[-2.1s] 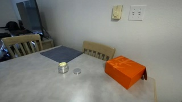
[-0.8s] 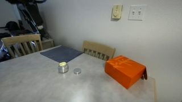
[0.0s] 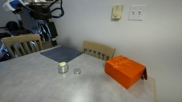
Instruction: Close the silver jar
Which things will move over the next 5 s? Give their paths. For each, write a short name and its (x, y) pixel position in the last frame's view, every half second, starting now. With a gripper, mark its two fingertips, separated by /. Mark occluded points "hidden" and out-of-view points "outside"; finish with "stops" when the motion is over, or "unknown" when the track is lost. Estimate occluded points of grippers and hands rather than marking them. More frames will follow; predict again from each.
gripper: (55, 44)/(48, 41) (59, 45)/(50, 40) (68, 52)/(60, 47) (73, 56)/(66, 51) (72, 57)/(68, 51) (77, 61)/(74, 55) (78, 67)/(75, 61) (78, 67)/(76, 61) (80, 71)/(77, 64) (80, 74)/(79, 67) (79, 75)/(79, 69)

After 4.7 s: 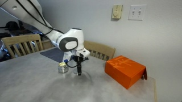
round silver lid: (77, 71) (77, 71) (77, 71) (77, 71) (77, 71) (76, 68) (74, 63) (67, 59) (62, 61) (60, 63) (61, 64)
gripper: (80, 75)/(79, 68) (79, 75)/(79, 68) (79, 75)/(78, 68) (77, 75)/(77, 68) (77, 74)/(77, 69) (76, 72)/(76, 68) (74, 66)/(75, 62) (67, 60)/(67, 57) (61, 63)/(61, 60) (61, 64)/(60, 62) (62, 64)/(59, 61)

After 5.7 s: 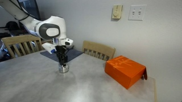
round silver lid: (63, 64) (64, 65) (63, 65) (63, 65) (63, 64) (63, 64) (63, 65) (63, 64) (64, 62) (70, 60) (75, 62)
gripper: (64, 66)/(61, 63) (66, 66)/(62, 63) (65, 67)/(61, 63) (66, 67)/(62, 62) (65, 66)/(61, 61) (65, 66)/(61, 62) (64, 66)/(61, 63) (64, 66)/(61, 63) (64, 64)/(61, 61) (71, 62)/(68, 58) (76, 64)/(73, 60)

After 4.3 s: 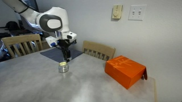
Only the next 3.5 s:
round silver lid: (67, 59) (75, 61) (76, 64) (76, 68) (77, 71) stops
gripper: (68, 61)/(65, 58) (75, 63)/(73, 58) (76, 67)/(74, 63) (76, 70)/(75, 66) (77, 73)/(76, 69) (78, 73)/(77, 69) (78, 74)/(77, 68) (80, 71)/(79, 65)

